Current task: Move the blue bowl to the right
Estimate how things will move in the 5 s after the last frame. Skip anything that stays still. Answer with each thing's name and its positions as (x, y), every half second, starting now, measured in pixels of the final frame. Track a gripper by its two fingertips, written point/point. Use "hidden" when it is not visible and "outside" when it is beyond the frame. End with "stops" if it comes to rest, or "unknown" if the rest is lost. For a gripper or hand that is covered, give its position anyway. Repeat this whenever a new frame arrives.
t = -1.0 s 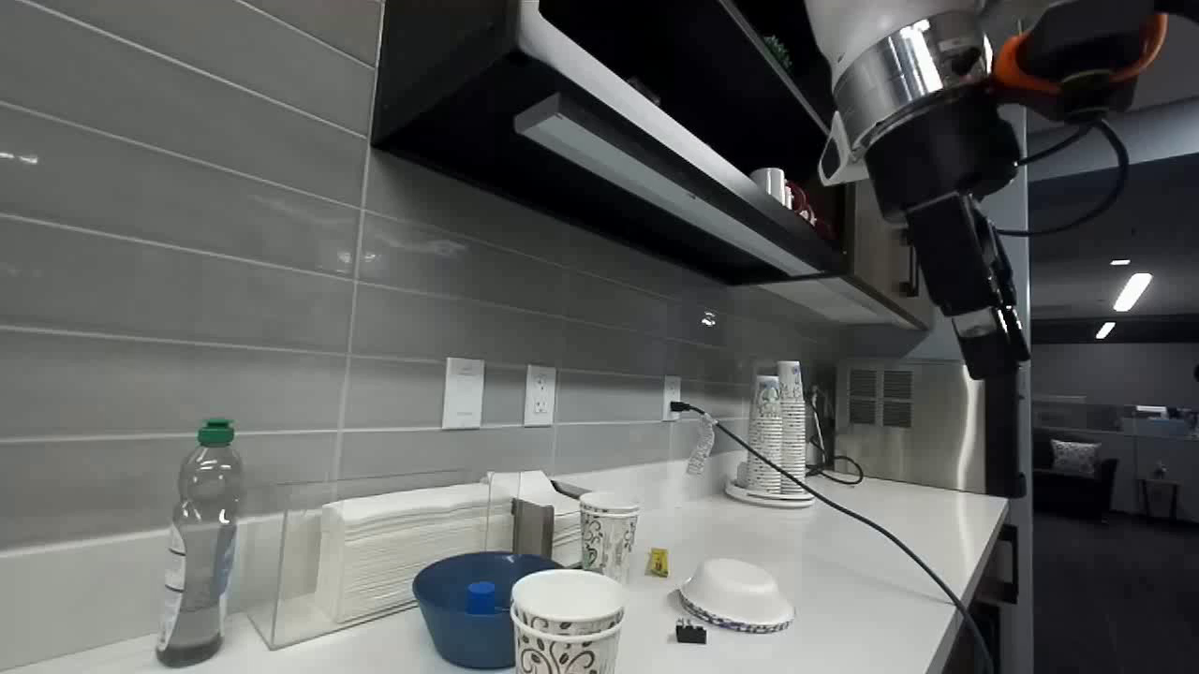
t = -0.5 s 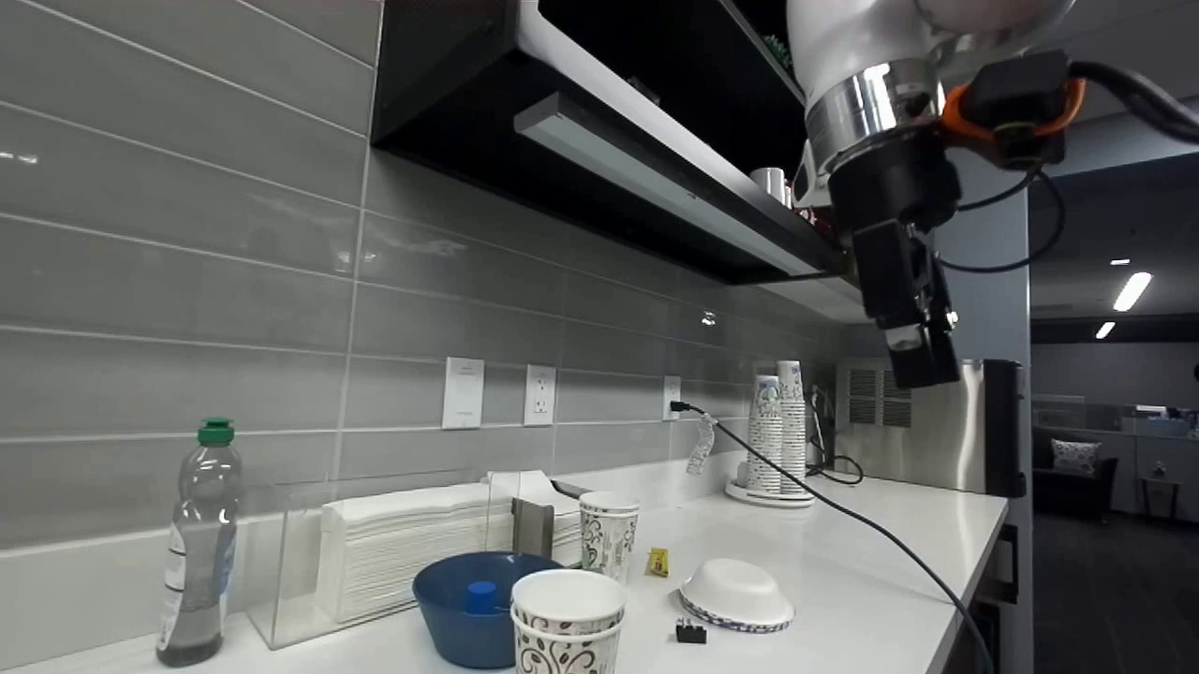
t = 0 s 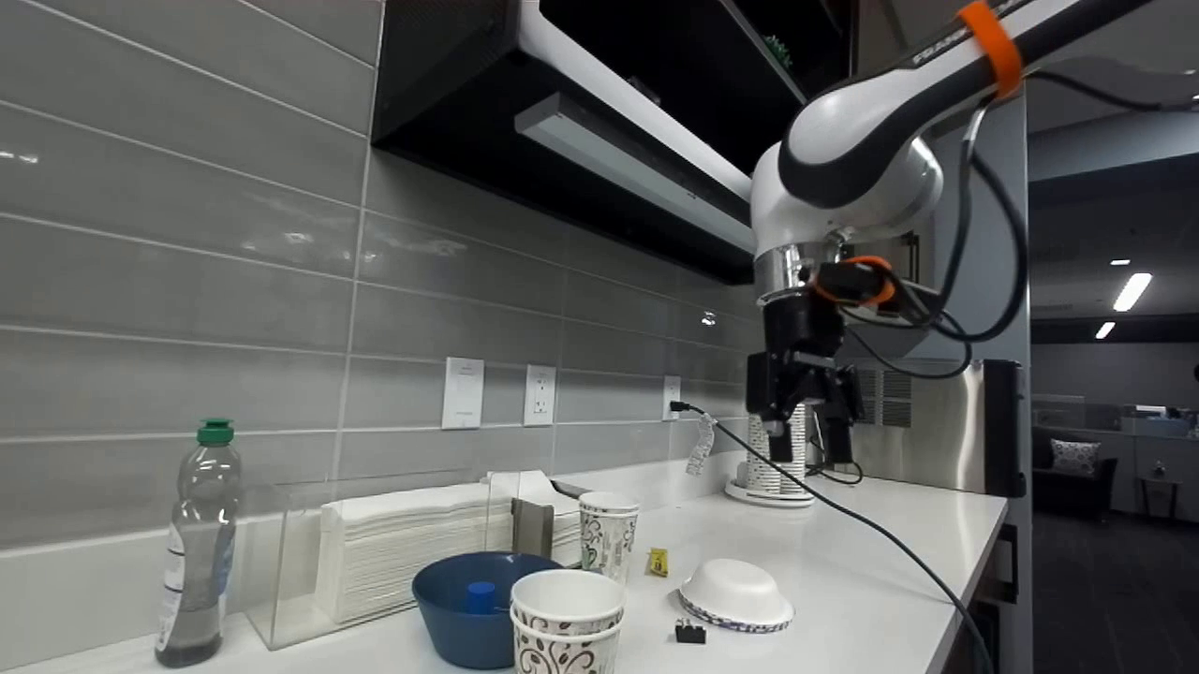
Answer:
blue bowl: (487, 608) (487, 608) (487, 608) (487, 608) (487, 608) (488, 574) (489, 540) (589, 474) (704, 403) (748, 426) (773, 444)
small blue block: (482, 599) (482, 599) (482, 599) (482, 599) (482, 599) (476, 560) (471, 520) hidden hidden hidden (772, 431)
gripper: (841, 462)/(785, 462) (809, 488)/(746, 487) (716, 519)/(644, 504) (618, 590)/(548, 560) (583, 616)/(542, 594) (551, 607)/(545, 604) (553, 558)/(550, 556) (632, 454)/(628, 452) (761, 412)/(757, 410) (845, 454)/(841, 452) (824, 454)/(821, 452)

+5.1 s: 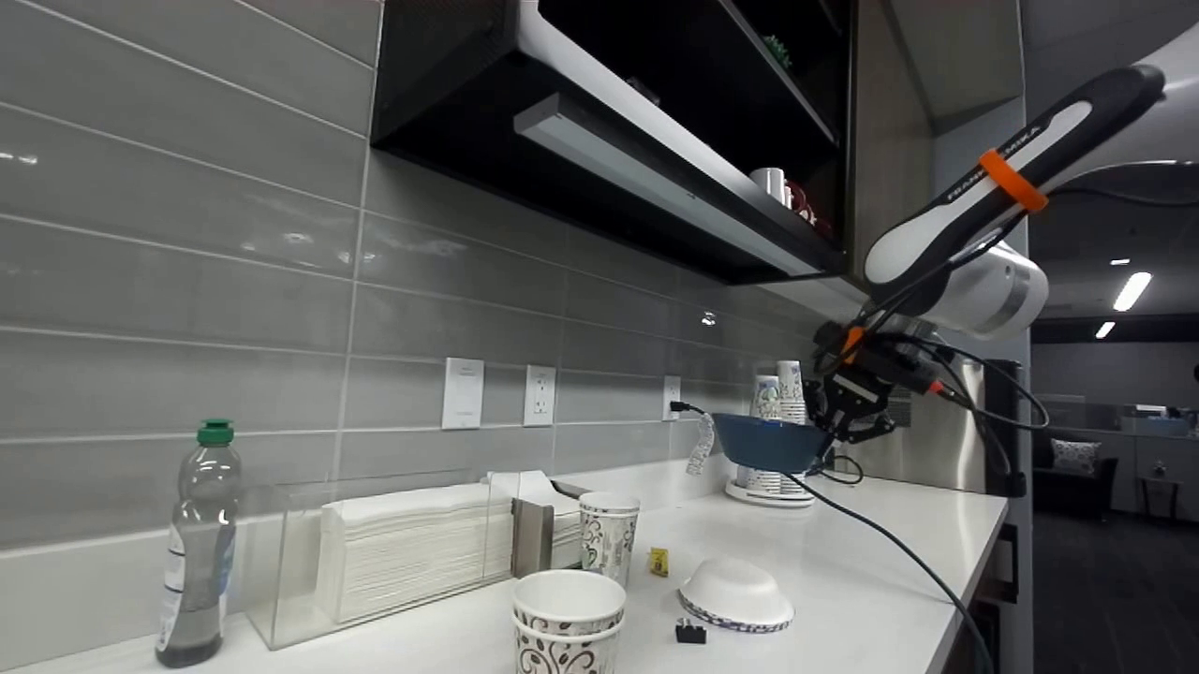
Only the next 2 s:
blue bowl: (770, 444) (779, 496) (783, 532) (772, 533) (764, 534)
small blue block: (772, 431) (776, 455) hidden hidden hidden
gripper: (818, 456)/(815, 454) (843, 505)/(841, 503) (835, 523)/(810, 510) (859, 464)/(802, 445) (907, 396)/(845, 370)

